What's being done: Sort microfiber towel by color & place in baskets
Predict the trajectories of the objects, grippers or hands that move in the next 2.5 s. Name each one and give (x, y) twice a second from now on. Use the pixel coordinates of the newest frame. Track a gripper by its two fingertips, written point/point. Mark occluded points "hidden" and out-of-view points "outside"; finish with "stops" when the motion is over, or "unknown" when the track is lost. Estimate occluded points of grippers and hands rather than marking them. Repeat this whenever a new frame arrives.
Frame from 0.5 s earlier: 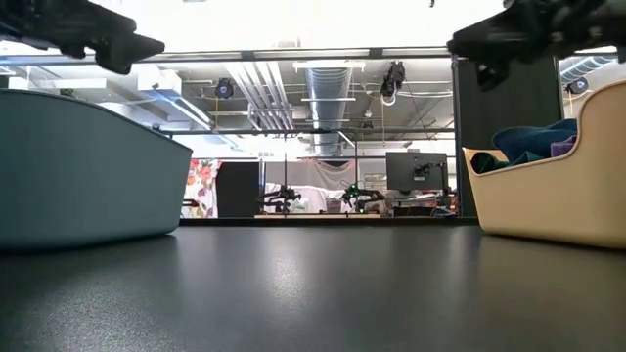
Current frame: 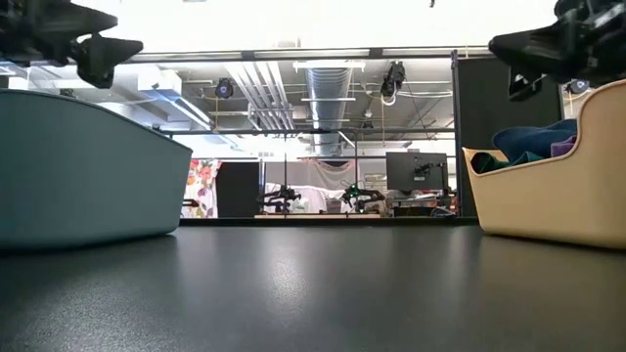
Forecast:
left gripper: (143, 45)/(117, 21) (138, 38)/(128, 30) (143, 59)/(136, 52) (148, 79)/(144, 73) (148, 83)/(146, 77) (149, 85)/(147, 79)
right gripper: (489, 46)/(493, 39) (509, 37)/(513, 30) (505, 72)/(509, 72) (502, 108)/(505, 113) stops

